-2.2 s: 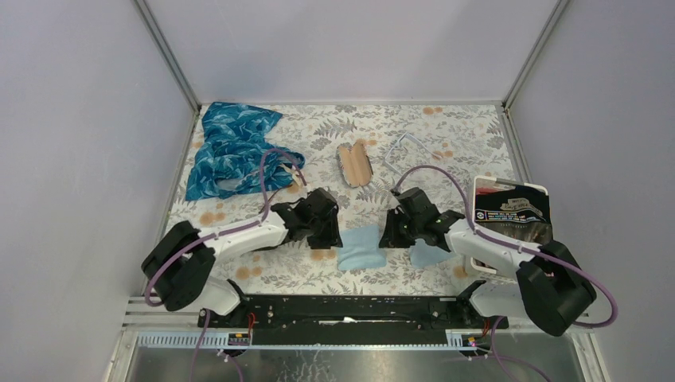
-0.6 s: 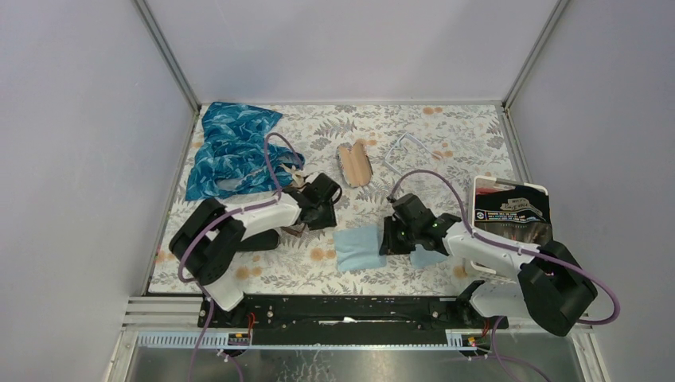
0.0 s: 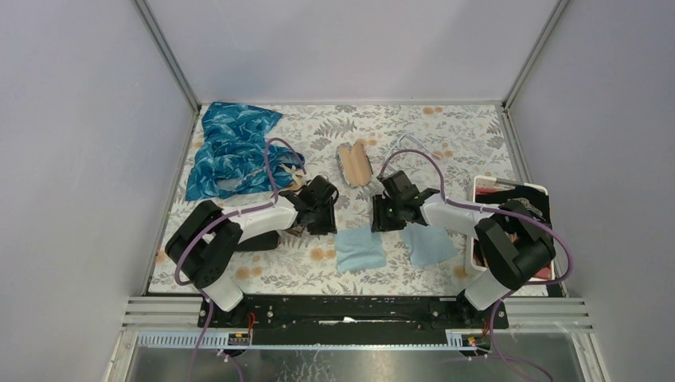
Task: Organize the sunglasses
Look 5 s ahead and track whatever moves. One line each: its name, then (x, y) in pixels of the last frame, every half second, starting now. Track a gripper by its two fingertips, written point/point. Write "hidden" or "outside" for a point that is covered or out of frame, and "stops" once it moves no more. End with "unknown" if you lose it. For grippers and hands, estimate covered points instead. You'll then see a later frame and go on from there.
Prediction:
robot's right gripper: (373, 230)/(381, 229) (372, 226)/(376, 226) (374, 225)/(374, 225) (373, 222)/(373, 222) (372, 218)/(372, 218) (377, 226)/(377, 226) (378, 237)/(378, 237) (379, 242)/(379, 242) (373, 239)/(381, 238) (364, 243)/(364, 243) (371, 255)/(371, 255)

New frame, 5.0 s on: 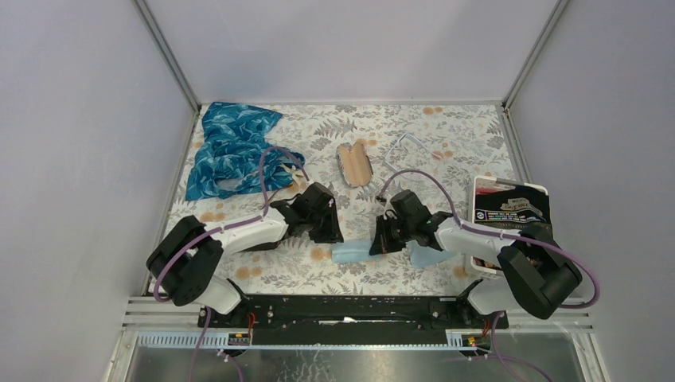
robot's right gripper: (370, 253)/(370, 253) (366, 252)/(366, 252) (370, 247)/(370, 247) (361, 242)/(368, 241) (364, 251)/(368, 251) (364, 256)/(369, 255) (369, 246)/(380, 245) (376, 245)/(383, 245) (378, 246)/(381, 246) (379, 248)/(379, 248) (379, 251)/(379, 251)

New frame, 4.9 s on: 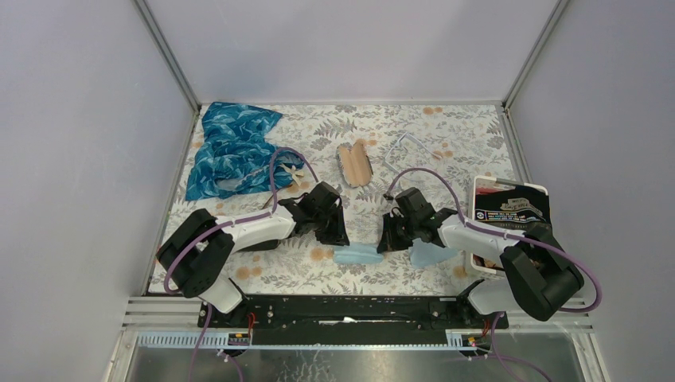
robot's left gripper: (346, 244)/(349, 244) (345, 243)/(349, 243) (345, 243)/(349, 243) (344, 241)/(348, 241) (333, 248)/(338, 247) (333, 268)/(337, 267) (339, 265)/(340, 265) stops
robot's right gripper: (379, 250)/(379, 250) (376, 261)/(376, 261) (376, 264)/(376, 264) (376, 265)/(376, 265) (380, 256)/(383, 255) (381, 260)/(389, 262) (380, 259)/(387, 262) stops

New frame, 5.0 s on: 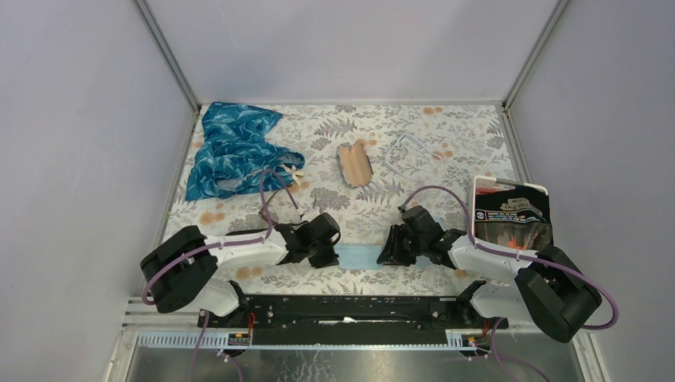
robot's left gripper: (338, 263)/(338, 263) (338, 263)/(338, 263) (338, 263)/(338, 263) (342, 255)/(342, 255) (340, 252)/(340, 252) (338, 255)/(338, 255) (339, 255)/(339, 255) (339, 254)/(339, 254) (336, 252)/(339, 251) (347, 247)/(351, 246) (345, 247)/(348, 246)
robot's right gripper: (378, 261)/(383, 262) (378, 263)/(382, 264) (380, 264)/(381, 264) (384, 261)/(384, 261) (382, 256)/(382, 256) (382, 258)/(382, 258) (382, 258)/(382, 258) (383, 259)/(383, 259) (380, 254)/(390, 255) (380, 249)/(380, 249) (378, 249)/(378, 249)

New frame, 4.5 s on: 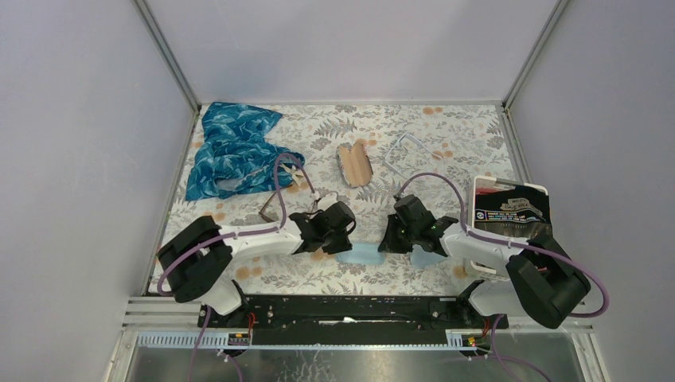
robot's right gripper: (379, 249)/(379, 249) (379, 249)/(379, 249) (377, 246)/(377, 246) (375, 241)/(375, 241) (378, 253)/(378, 253) (377, 252)/(377, 252) (377, 252)/(377, 252) (378, 252)/(378, 252) (369, 238)/(369, 238) (365, 239)/(365, 239) (377, 245)/(377, 245)

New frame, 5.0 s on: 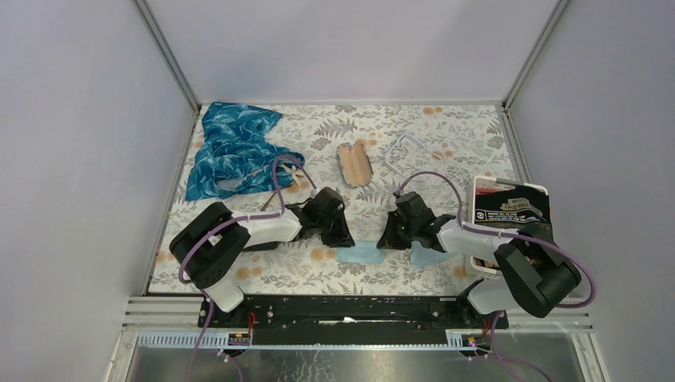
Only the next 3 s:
tan-lined glasses case: (354, 165) (354, 165) (354, 165) (353, 166) (346, 174) (349, 181) (351, 183)
robot's left gripper: (351, 244)/(353, 243) (345, 238)/(348, 237) (343, 189)/(359, 182) (328, 172)/(344, 166) (338, 181)/(338, 181) (348, 206)/(356, 202) (348, 168)/(359, 163)
robot's right gripper: (378, 245)/(378, 245) (389, 239)/(389, 239) (392, 229)/(395, 229) (397, 225)/(401, 226) stops

